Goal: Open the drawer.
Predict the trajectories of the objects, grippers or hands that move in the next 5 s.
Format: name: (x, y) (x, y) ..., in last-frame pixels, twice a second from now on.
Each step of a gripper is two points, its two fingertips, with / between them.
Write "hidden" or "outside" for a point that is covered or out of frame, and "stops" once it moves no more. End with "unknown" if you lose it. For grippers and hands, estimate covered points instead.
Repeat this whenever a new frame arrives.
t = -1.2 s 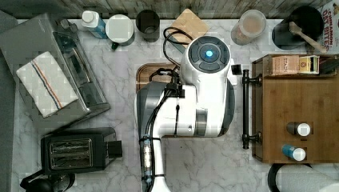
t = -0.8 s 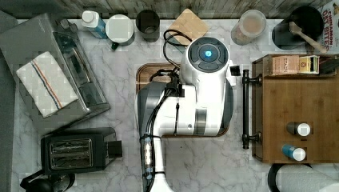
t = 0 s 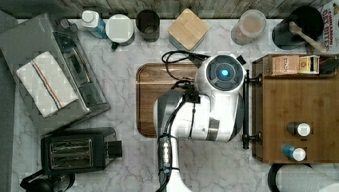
wooden drawer with black handle: (296, 110) (296, 110) (296, 110) (296, 110) (296, 110) (296, 110) (295, 110) (294, 110) (289, 110) (279, 110) (254, 110)
gripper: (216, 90)/(190, 85) (249, 93)/(223, 89) (259, 99)/(234, 95) (253, 100)/(229, 97) (253, 102)/(230, 99) (256, 107)/(233, 103) (250, 111)/(228, 107) (249, 110)/(227, 106) (246, 112)/(225, 108) (234, 112)/(213, 108) (206, 112)/(186, 106)

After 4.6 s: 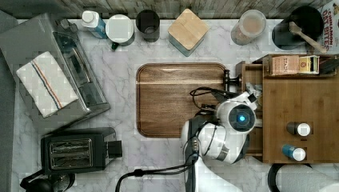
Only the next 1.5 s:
wooden drawer with black handle: (276, 110) (248, 110) (242, 110) (242, 110)
gripper: (230, 112)/(209, 107) (201, 112)/(180, 107) (195, 113)/(174, 109) (195, 113)/(174, 109)

